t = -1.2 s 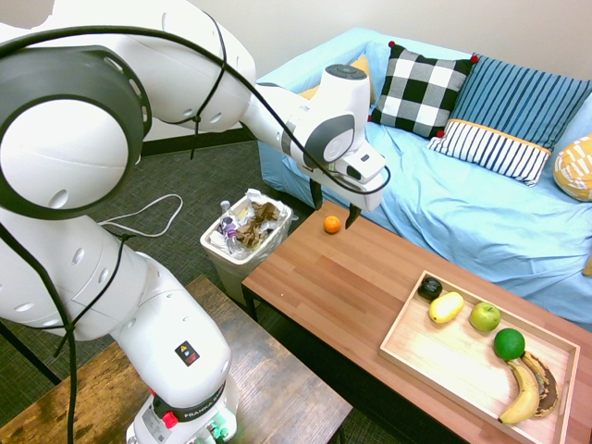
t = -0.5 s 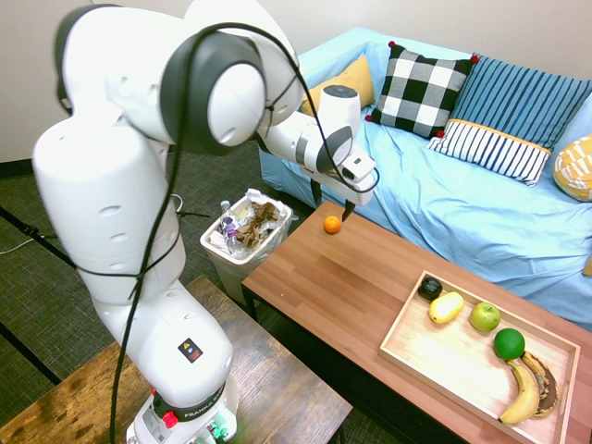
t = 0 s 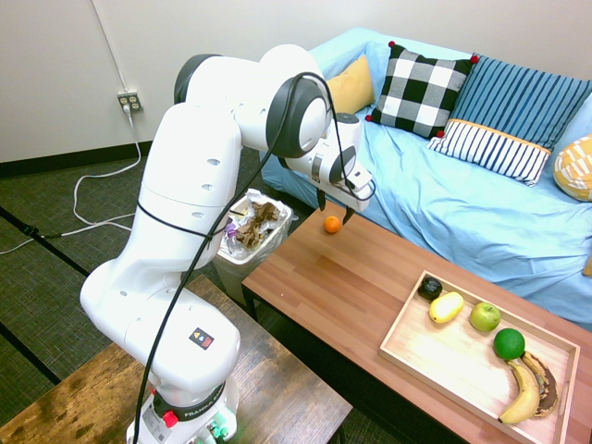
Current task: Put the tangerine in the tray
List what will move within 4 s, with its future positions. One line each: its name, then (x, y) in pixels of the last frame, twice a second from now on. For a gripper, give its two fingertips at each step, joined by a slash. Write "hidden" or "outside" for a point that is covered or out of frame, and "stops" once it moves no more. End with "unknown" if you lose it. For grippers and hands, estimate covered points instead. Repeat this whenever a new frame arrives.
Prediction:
orange tangerine: (332, 225) (332, 225) (347, 220) (370, 214) (392, 207) (414, 259) (435, 312) (452, 354) (450, 356)
gripper: (345, 220)/(325, 208) (344, 231)/(326, 219) (342, 231)/(325, 219) (338, 227)/(329, 221) (395, 212)/(386, 205) (471, 283)/(461, 271) (462, 349)/(453, 334) (456, 361)/(447, 347) (458, 366)/(445, 344)

